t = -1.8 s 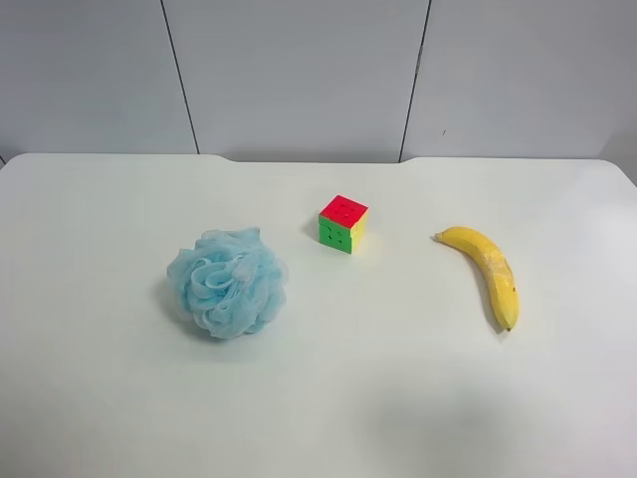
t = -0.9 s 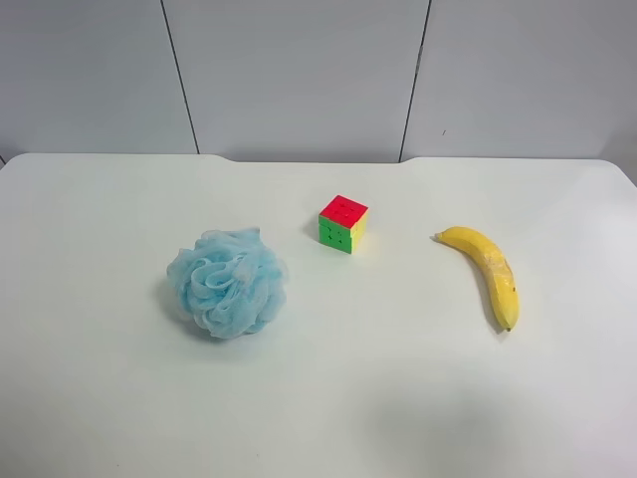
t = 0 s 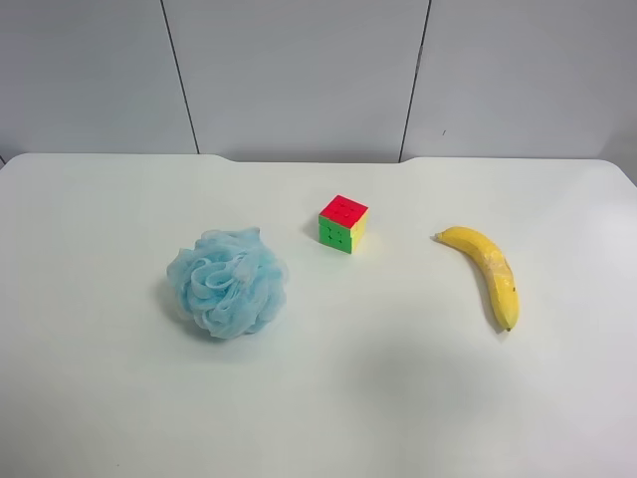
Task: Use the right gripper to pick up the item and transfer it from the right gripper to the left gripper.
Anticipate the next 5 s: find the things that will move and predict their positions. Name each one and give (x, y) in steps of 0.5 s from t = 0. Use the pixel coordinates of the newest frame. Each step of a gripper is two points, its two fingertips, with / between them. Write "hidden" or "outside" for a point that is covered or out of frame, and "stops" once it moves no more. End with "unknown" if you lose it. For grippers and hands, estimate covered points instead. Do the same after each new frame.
yellow banana: (491, 267) (491, 267) (491, 267) (491, 267) (491, 267) (490, 266) (496, 252) (477, 225) (414, 224) (350, 224) (291, 224)
right gripper: outside (539, 238)/(635, 242) (493, 276)/(575, 280) (475, 299)/(550, 302) (480, 308)/(543, 312) (501, 309)/(527, 309) (508, 296)/(535, 297) (497, 276)/(525, 273) (448, 276)/(473, 267) (399, 276)/(420, 261) (353, 277)/(372, 256)

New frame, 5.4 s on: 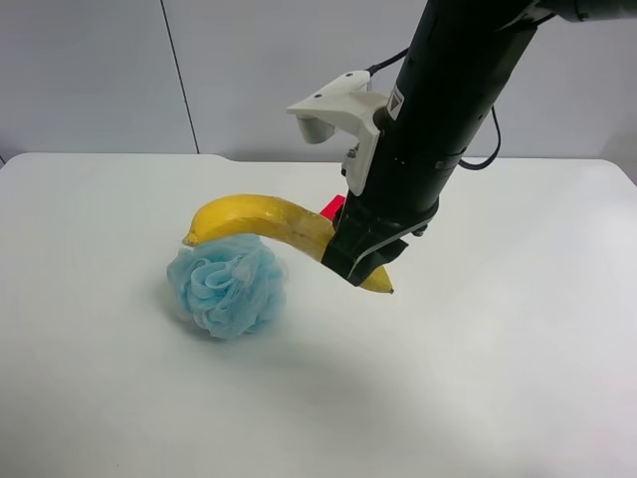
yellow banana: (285, 230) (273, 233) (257, 231) (255, 231) (255, 231) (256, 232) (255, 230) (256, 229) (259, 227) (264, 223) (267, 221)
left gripper: outside (23, 344)/(0, 324) (139, 325)/(88, 291) (214, 288)/(174, 246) (239, 270)/(211, 223) (210, 278)/(218, 238) (200, 278)/(217, 242) (202, 277)/(219, 241) (205, 275)/(221, 239) (208, 272)/(225, 236) (211, 270)/(228, 234)
right gripper: (351, 283)/(369, 261) (343, 288)/(362, 266) (324, 292)/(343, 269) (322, 293)/(341, 270) (322, 293)/(341, 270) (324, 293)/(343, 270) (299, 308)/(353, 253) (324, 307)/(387, 242) (375, 313)/(444, 244) (492, 360)/(549, 268) (611, 418)/(635, 290)

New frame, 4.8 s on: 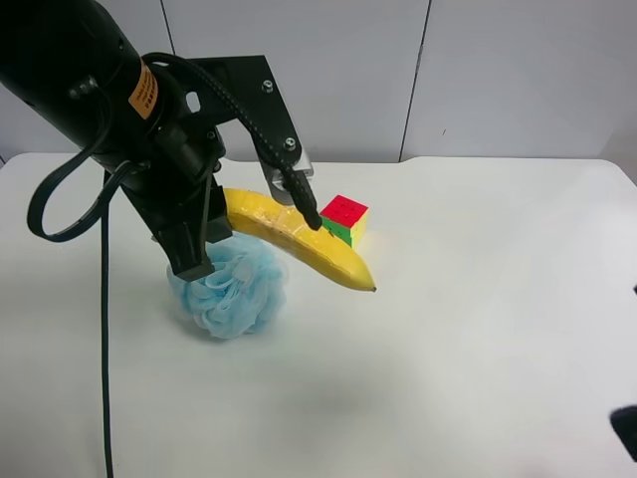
yellow banana: (265, 222) (269, 219) (272, 217) (275, 216) (271, 210) (215, 154) (112, 141) (105, 198) (99, 250) (100, 255) (101, 259)
left gripper: (209, 271)/(226, 235) (214, 269)/(231, 233) (216, 268)/(233, 232) (218, 266)/(235, 231) (216, 260)/(232, 224) (176, 183)/(178, 151) (89, 178)/(94, 152) (84, 232)/(93, 207) (76, 281)/(93, 257) (46, 268)/(94, 251) (17, 256)/(94, 244)

